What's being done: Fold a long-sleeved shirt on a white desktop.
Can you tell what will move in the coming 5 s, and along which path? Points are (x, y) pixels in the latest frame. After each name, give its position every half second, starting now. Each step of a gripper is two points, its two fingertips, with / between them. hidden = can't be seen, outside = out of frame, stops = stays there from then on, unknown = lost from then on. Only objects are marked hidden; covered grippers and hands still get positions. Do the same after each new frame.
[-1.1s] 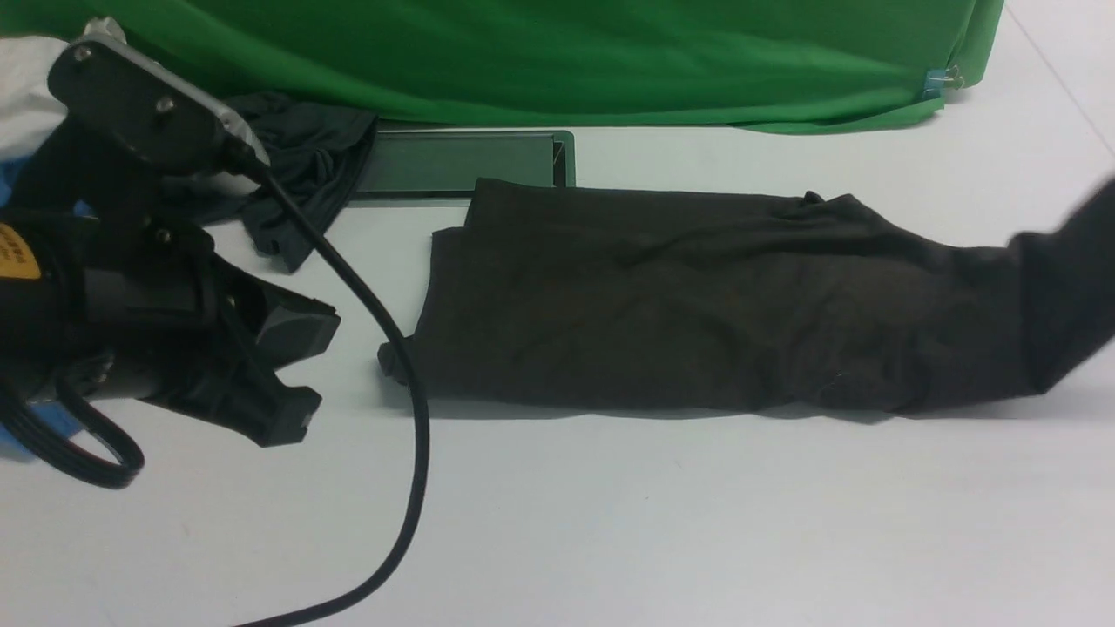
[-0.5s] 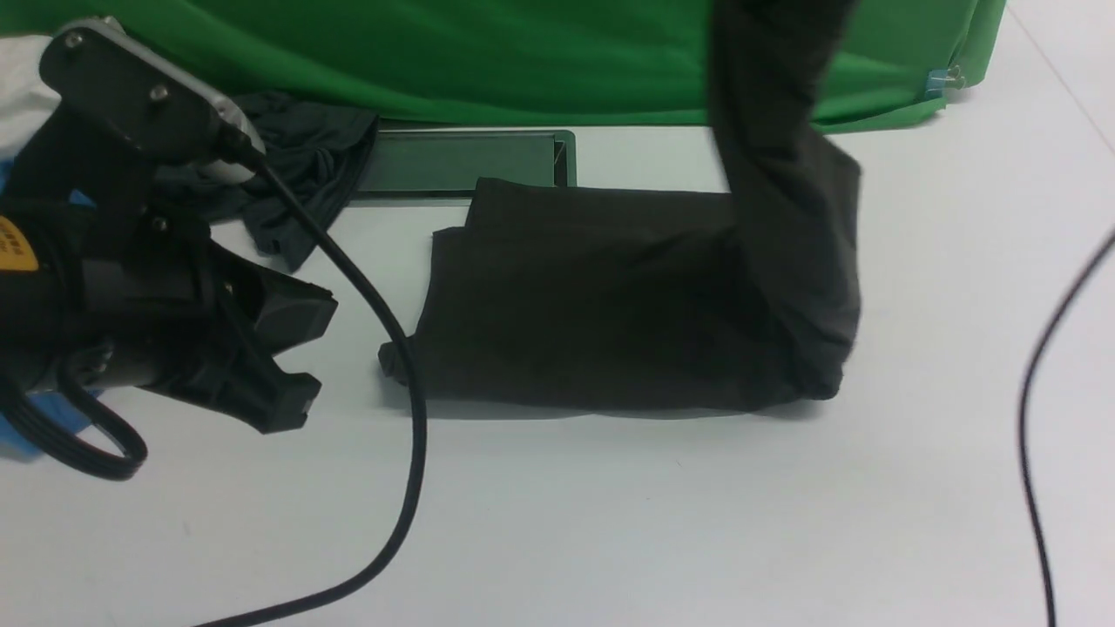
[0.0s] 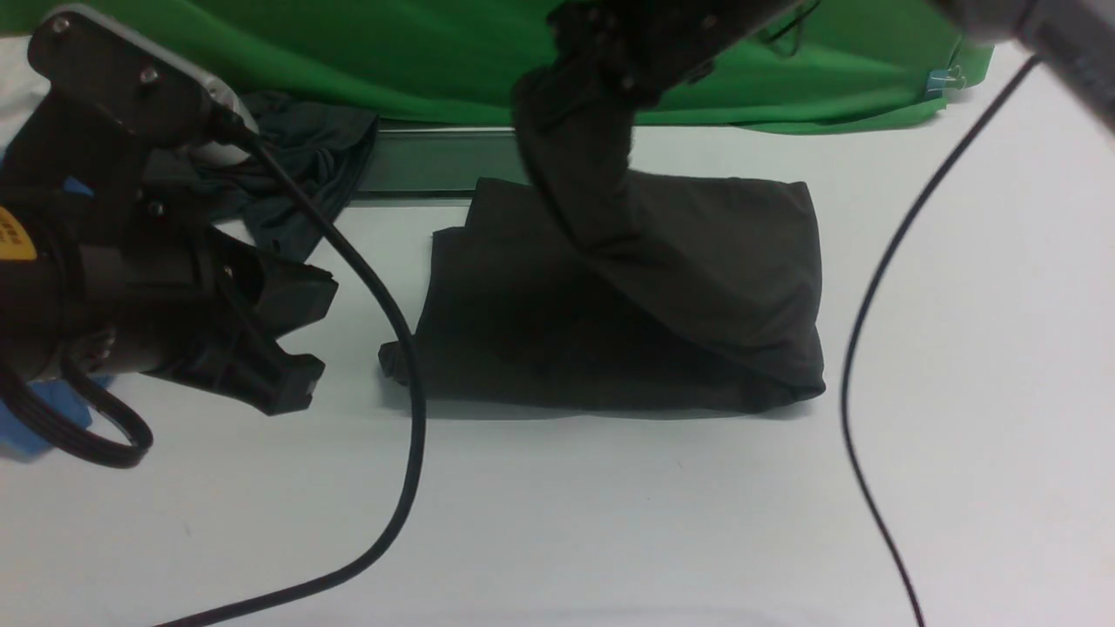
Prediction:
robot's left gripper: (311, 289)/(314, 291) (312, 284)/(314, 285) (376, 264)/(378, 265) (470, 328)/(472, 329) (451, 289)/(453, 290) (270, 186)/(273, 188) (14, 416)/(18, 418) (75, 497)/(79, 499) (83, 504)/(86, 506) stops
robot's right gripper: (528, 117)/(537, 118) (455, 147)/(513, 165) (697, 176)/(700, 176) (627, 351)/(629, 350) (744, 219)/(750, 219) (759, 248)/(767, 247) (947, 110)/(950, 109) outside outside outside outside

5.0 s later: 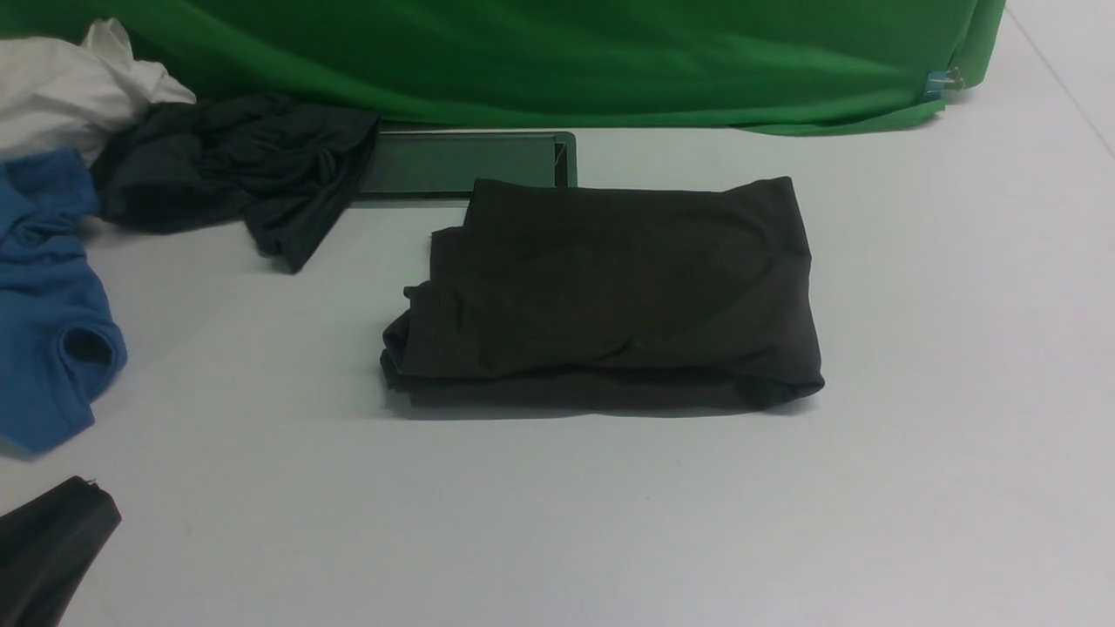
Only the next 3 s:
robot's left gripper: (84, 505)/(88, 508) (80, 504)/(84, 506) (80, 504)/(84, 506) (17, 450)/(21, 451) (68, 533)/(71, 533) stops

